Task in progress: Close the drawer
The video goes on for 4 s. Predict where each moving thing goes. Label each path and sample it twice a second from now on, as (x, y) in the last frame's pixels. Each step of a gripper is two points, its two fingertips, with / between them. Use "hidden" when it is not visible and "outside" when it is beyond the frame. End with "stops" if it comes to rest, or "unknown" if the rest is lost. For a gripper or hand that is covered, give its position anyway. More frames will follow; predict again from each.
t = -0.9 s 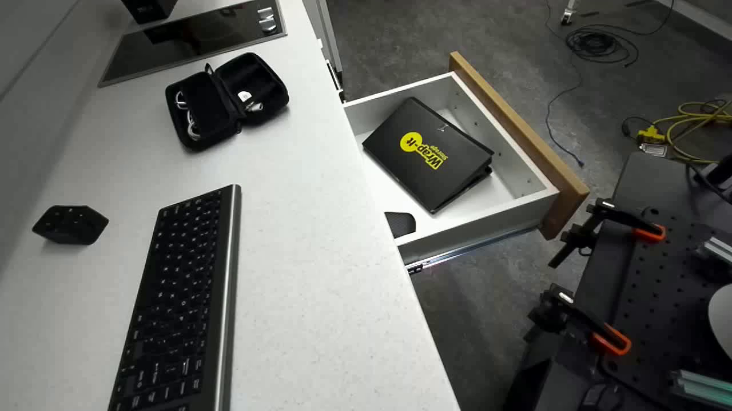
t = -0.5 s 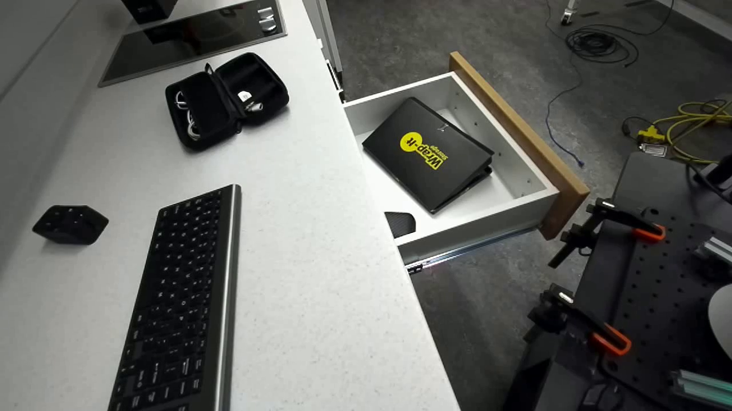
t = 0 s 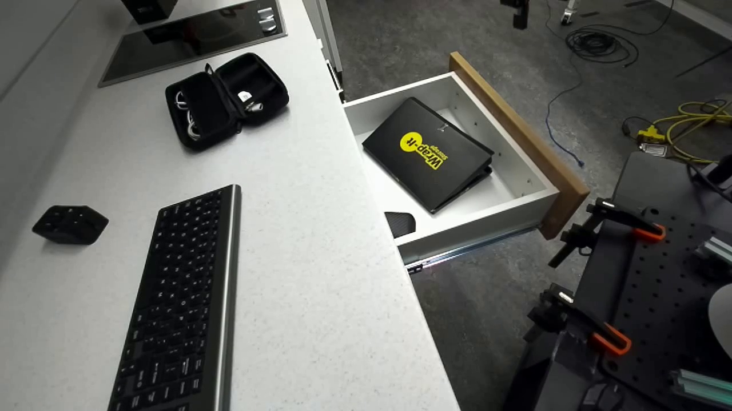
white drawer with wooden front: (455, 158) (455, 158) (455, 158) (455, 158) (455, 158) (429, 165) (375, 182) (360, 186) (358, 187)
robot gripper: (520, 29)/(565, 6) (534, 85)/(575, 62) (532, 90)/(574, 67) (530, 107)/(572, 86) (501, 139)/(538, 127) (467, 142)/(504, 130) (421, 153)/(459, 143) (409, 154)/(448, 147) (406, 154)/(445, 147)

